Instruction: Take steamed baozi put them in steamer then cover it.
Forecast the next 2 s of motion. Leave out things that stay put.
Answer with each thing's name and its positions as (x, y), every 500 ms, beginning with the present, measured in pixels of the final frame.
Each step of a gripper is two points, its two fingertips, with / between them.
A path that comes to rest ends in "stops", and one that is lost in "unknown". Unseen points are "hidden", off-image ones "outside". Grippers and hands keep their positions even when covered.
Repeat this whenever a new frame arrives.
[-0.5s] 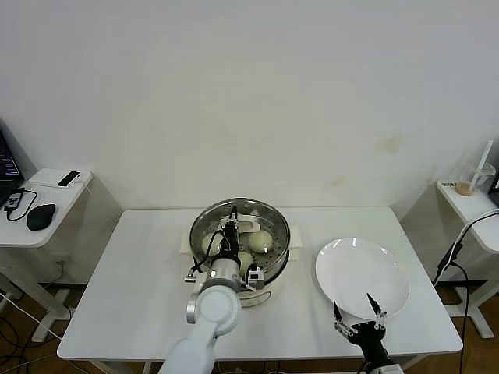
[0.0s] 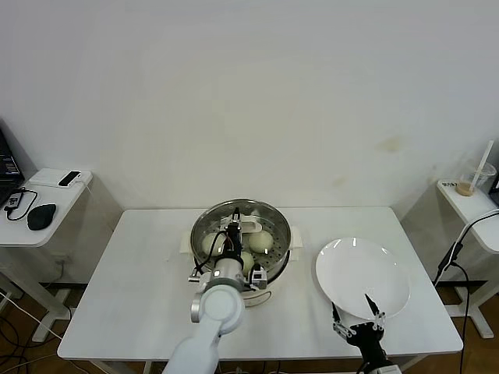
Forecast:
robot's left gripper: (240, 210)/(241, 212) (241, 206)/(243, 219) (228, 210)/(236, 234) (167, 238)/(200, 255) (130, 286)/(167, 288)

